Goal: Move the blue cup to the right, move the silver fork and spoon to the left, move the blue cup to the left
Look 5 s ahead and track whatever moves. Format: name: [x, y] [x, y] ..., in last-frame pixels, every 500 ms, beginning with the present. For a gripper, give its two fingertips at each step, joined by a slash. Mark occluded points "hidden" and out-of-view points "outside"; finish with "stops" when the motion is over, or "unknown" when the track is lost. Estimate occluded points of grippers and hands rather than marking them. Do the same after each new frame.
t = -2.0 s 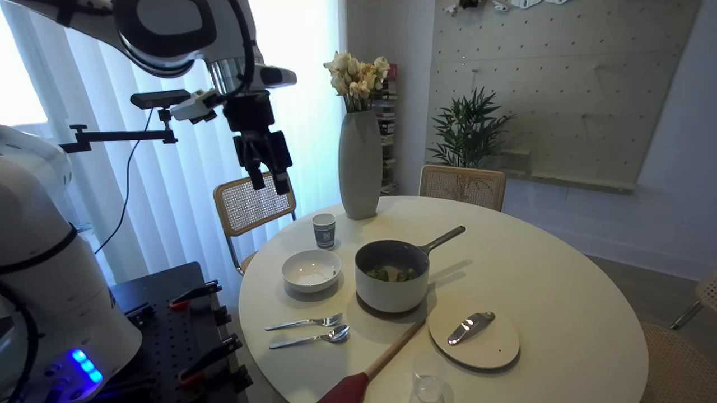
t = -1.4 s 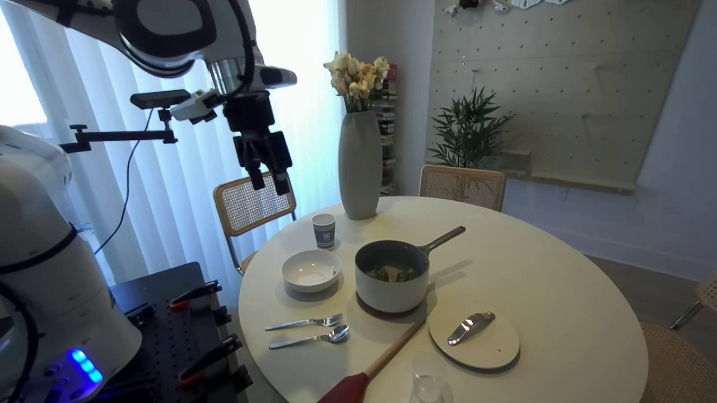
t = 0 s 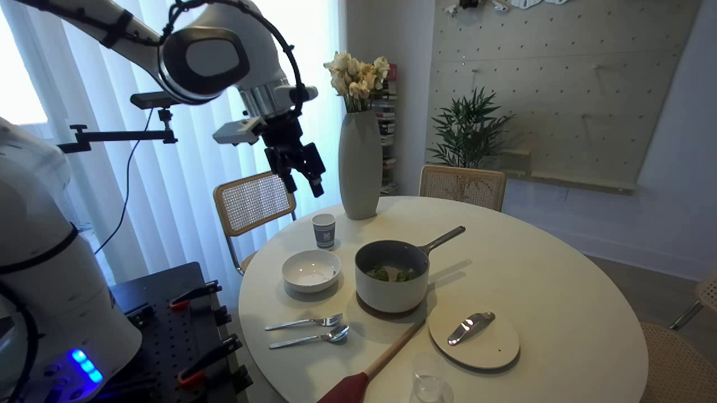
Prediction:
blue paper cup: [324, 231] [324, 231] [324, 231] [324, 231] [324, 231] [324, 231] [324, 231] [324, 231] [325, 231] [328, 231] [342, 226]
gripper: [320, 194]/[294, 191] [335, 194]/[309, 192] [346, 194]/[323, 192] [349, 192]/[328, 190] [348, 199]/[329, 195] [346, 213]/[329, 208] [345, 221]/[329, 215] [345, 228]/[330, 221] [342, 231]/[331, 226] [338, 230]/[336, 229] [343, 226]/[342, 226]

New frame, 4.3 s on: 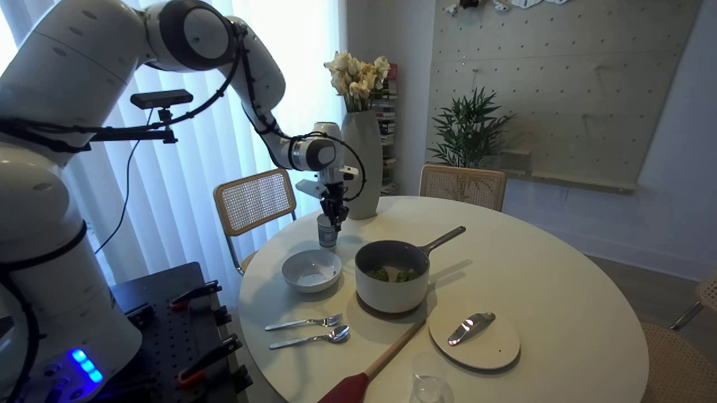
blue paper cup: [327, 231] [332, 232] [361, 214] [391, 199] [449, 218] [493, 250] [500, 303] [505, 349] [515, 375] [513, 380] [523, 382]
gripper: [339, 231]/[335, 229] [339, 228]/[338, 228] [360, 212]/[360, 211] [398, 189]/[397, 189] [448, 194]/[447, 194] [509, 233]/[508, 233] [510, 294]/[510, 293] [514, 344]/[513, 343] [528, 384]/[527, 382] [518, 384]/[518, 383] [528, 393]/[527, 391]

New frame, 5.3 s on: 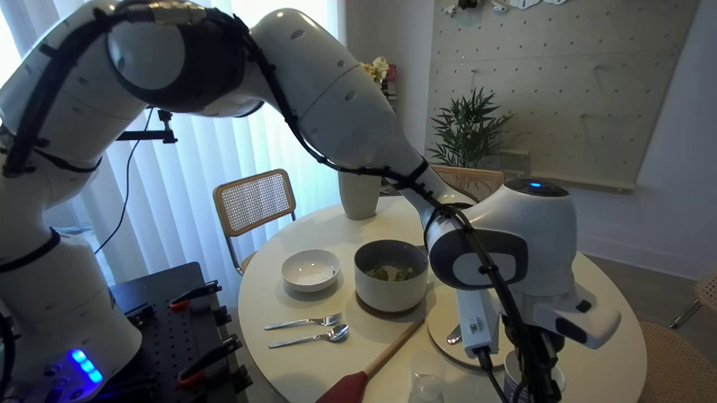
gripper: outside/[531, 392] outside/[540, 366] [563, 314]/[534, 280] [494, 212]/[465, 197] [429, 180]/[400, 171] [363, 192]/[337, 182] [308, 227]/[293, 212] [288, 266]/[283, 251] [293, 292]/[293, 273] [304, 309]/[305, 287] [299, 315]/[303, 292]

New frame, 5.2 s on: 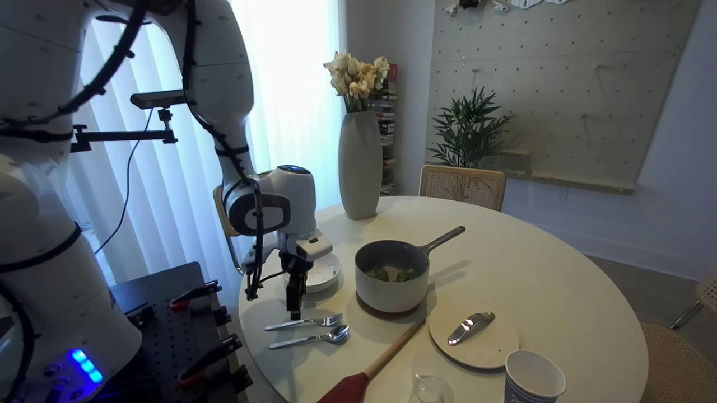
silver fork: [308, 322] [308, 322] [308, 322] [308, 322] [308, 322] [309, 321] [311, 316] [314, 311] [311, 295] [318, 272] [317, 253]
gripper: [298, 318]/[302, 294] [293, 323]/[297, 300] [290, 332]/[293, 309] [298, 335]/[299, 313] [303, 334]/[304, 314] [309, 330]/[309, 320] [312, 329]/[312, 326] [317, 320]/[317, 318] [315, 301]/[314, 299] [322, 279]/[321, 277] [326, 251]/[325, 250]

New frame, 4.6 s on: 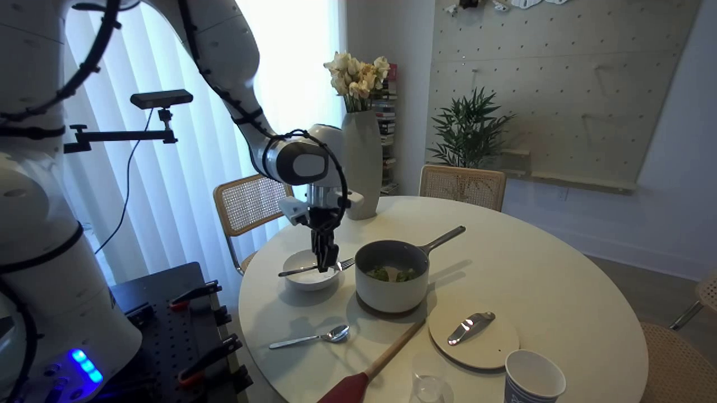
silver fork: [319, 268] [316, 250] [313, 232] [310, 218] [310, 219] [309, 222] [309, 228] [307, 236] [306, 241] stops
gripper: [324, 274]/[323, 272] [326, 246]/[324, 245] [319, 227]/[317, 226] [313, 222]/[312, 221] [313, 220]/[312, 219] [311, 227]/[311, 226] [311, 232]/[311, 231] [308, 240]/[307, 239] [308, 243]/[308, 241] [309, 242]/[308, 236] [318, 224]/[315, 217]

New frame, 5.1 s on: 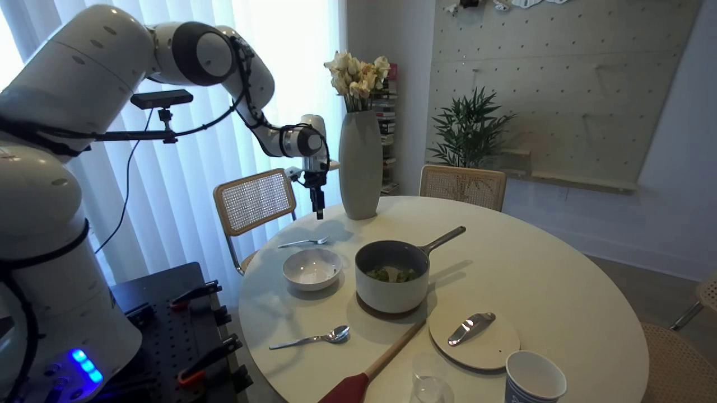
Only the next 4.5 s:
gripper: [321, 219]/[316, 211] [326, 221]/[315, 212] [332, 257]/[319, 242] [328, 296]/[315, 275] [315, 314]/[304, 291] [316, 330]/[306, 305] [315, 345]/[305, 319] [322, 355]/[312, 330] [327, 352]/[318, 328] [324, 347]/[320, 334]

